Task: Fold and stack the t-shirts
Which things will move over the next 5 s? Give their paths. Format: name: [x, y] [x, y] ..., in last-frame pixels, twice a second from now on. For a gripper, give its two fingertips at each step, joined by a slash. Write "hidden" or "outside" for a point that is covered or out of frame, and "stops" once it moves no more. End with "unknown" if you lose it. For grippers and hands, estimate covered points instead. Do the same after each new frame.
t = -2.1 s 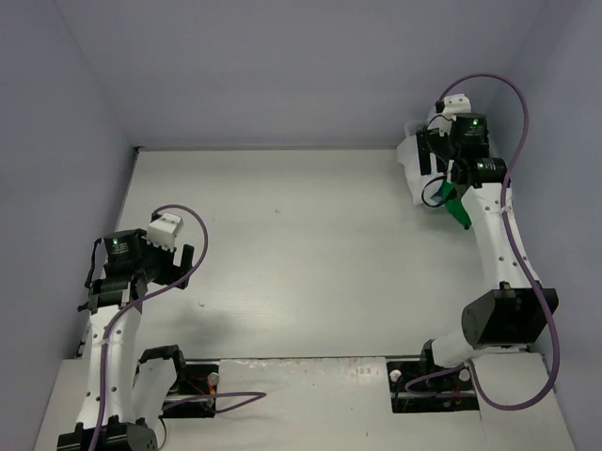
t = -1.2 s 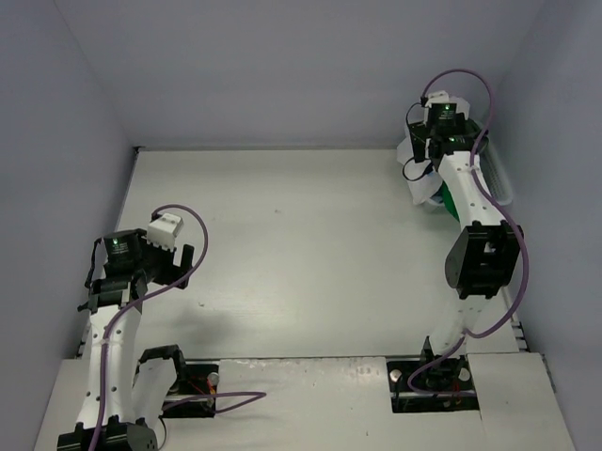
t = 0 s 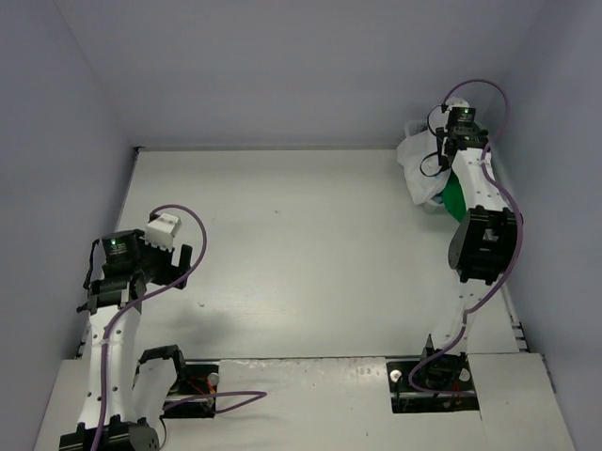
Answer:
white t-shirt: [432, 155] [432, 155] [432, 155] [432, 155] [432, 155] [432, 155] [432, 155] [432, 155] [432, 156] [427, 154] [391, 161]
right gripper: [438, 130]/[460, 129] [437, 130]/[459, 129] [416, 122]/[440, 121] [416, 124]/[439, 123] [413, 126]/[436, 125] [415, 125]/[436, 125] [417, 124]/[436, 124] [423, 123]/[436, 124] [424, 130]/[430, 130] [402, 129]/[407, 128] [349, 140]/[354, 137]

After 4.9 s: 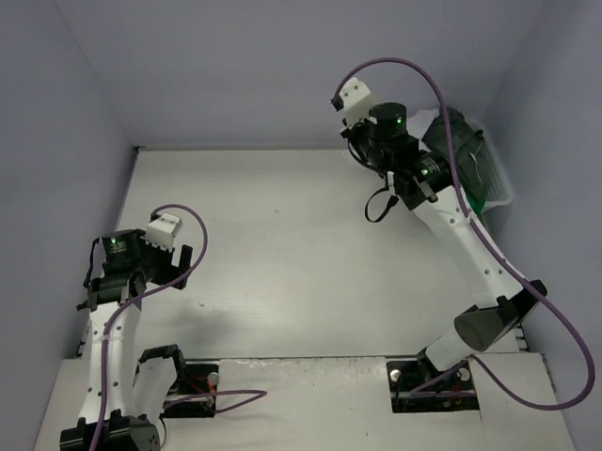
white t-shirt: [400, 152] [323, 232] [321, 267] [324, 265] [325, 262] [325, 262] [325, 263] [325, 263] [318, 250] [319, 229] [321, 208]
left gripper: [158, 240]/[187, 246] [161, 239]/[190, 245] [189, 210]/[218, 222] [258, 202]/[281, 222] [302, 212]/[323, 229] [318, 224]/[336, 236] [325, 228]/[339, 236] [332, 230]/[338, 234] [302, 211]/[306, 215] [274, 191]/[277, 194] [246, 175]/[248, 179]
right gripper: [349, 137]/[354, 134] [351, 158]/[356, 155] [340, 188]/[343, 185] [355, 188]/[359, 186] [362, 186]/[366, 185] [365, 188]/[369, 186] [365, 189]/[369, 188] [366, 193]/[370, 191] [370, 198]/[373, 197] [385, 192]/[389, 190] [414, 173]/[417, 170]

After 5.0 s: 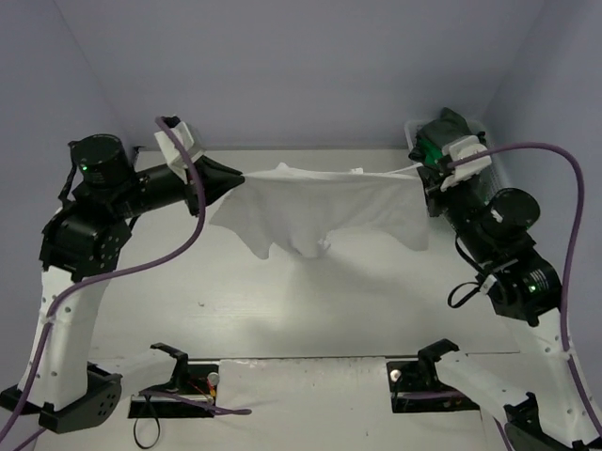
white t-shirt: [321, 207] [413, 235] [431, 263] [375, 277] [349, 275] [336, 273] [335, 273] [334, 273] [335, 271] [336, 268] [336, 262]
left gripper: [243, 174]/[245, 179] [218, 173]/[221, 179] [221, 185]/[224, 191] [231, 200]/[233, 205] [229, 212]/[230, 216] [223, 220]/[229, 230] [214, 225]/[229, 245] [205, 230]/[229, 260] [200, 232]/[226, 262] [199, 234]/[225, 263] [199, 241]/[226, 270]
right gripper: [418, 170]/[421, 166] [452, 156]/[457, 152] [402, 165]/[406, 160] [297, 180]/[301, 176] [261, 180]/[265, 176] [256, 190]/[263, 184] [279, 207]/[290, 198] [302, 225]/[317, 213] [306, 225]/[317, 216] [308, 224]/[314, 218] [305, 218]/[312, 212]

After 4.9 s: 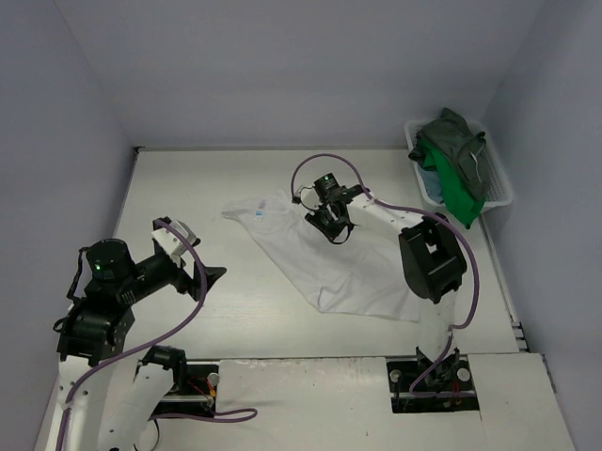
white t-shirt: [336, 262] [335, 263] [318, 267] [306, 271] stops
left gripper: [199, 241]/[226, 270] [199, 242]/[226, 272] [198, 244]/[225, 274] [197, 251]/[224, 280] [201, 255]/[227, 284] [226, 232]/[250, 262] [298, 210]/[312, 251] [329, 206]/[339, 244] [345, 206]/[354, 242] [345, 211]/[353, 241] [344, 216]/[351, 241]
right gripper: [306, 217]/[312, 211] [302, 224]/[308, 218] [275, 243]/[281, 234] [260, 264]/[267, 250] [283, 246]/[296, 230] [346, 195]/[367, 184] [401, 186]/[426, 181] [400, 194]/[426, 189] stops

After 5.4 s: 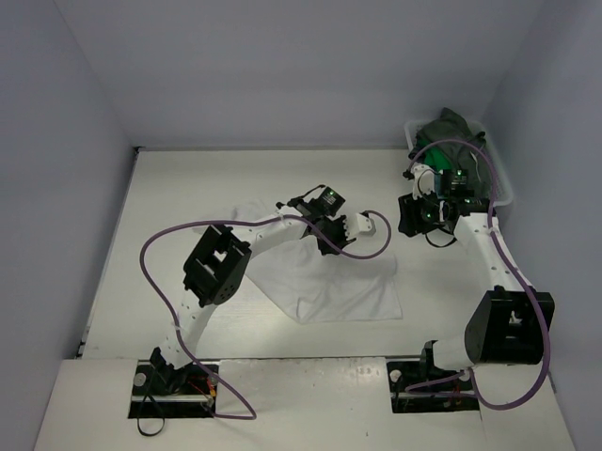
left gripper: [343, 221]/[350, 241] [344, 222]/[352, 243] [344, 223]/[353, 245] [344, 225]/[355, 247] [346, 233]/[355, 247] [347, 237]/[354, 245] [340, 225]/[347, 232] [316, 210]/[322, 217] [332, 220]/[341, 240] [338, 226]/[349, 250] [341, 237]/[349, 248]
right gripper: [400, 197]/[426, 193] [400, 198]/[426, 193] [400, 198]/[426, 193] [400, 198]/[426, 194] [400, 199]/[426, 194] [394, 204]/[420, 198] [369, 229]/[390, 218] [363, 243]/[381, 229] [393, 216]/[416, 207] [399, 210]/[424, 203] [397, 213]/[422, 205]

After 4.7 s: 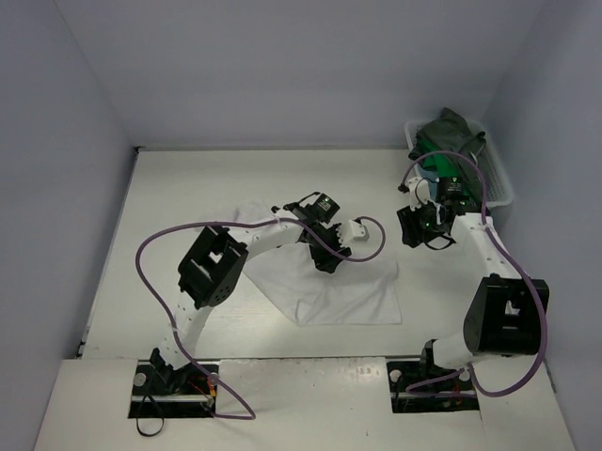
white t-shirt: [308, 272] [308, 272] [307, 271] [307, 269] [307, 267] [302, 265] [296, 262] [294, 259] [293, 257] stops
left gripper: [339, 227]/[350, 251] [342, 242]/[348, 247] [324, 233]/[329, 237] [305, 223]/[309, 227] [286, 213]/[290, 217] [264, 214]/[267, 218] [253, 206]/[257, 210] [250, 199]/[254, 202] [246, 197]/[250, 201] [243, 195]/[247, 199] [241, 195]/[245, 198]
right gripper: [398, 211]/[422, 204] [397, 213]/[421, 206] [381, 230]/[402, 219] [364, 247]/[383, 233] [348, 264]/[363, 247] [351, 284]/[360, 264] [348, 290]/[355, 269] [342, 302]/[347, 279] [337, 308]/[342, 285] [332, 314]/[337, 292] [329, 318]/[334, 295]

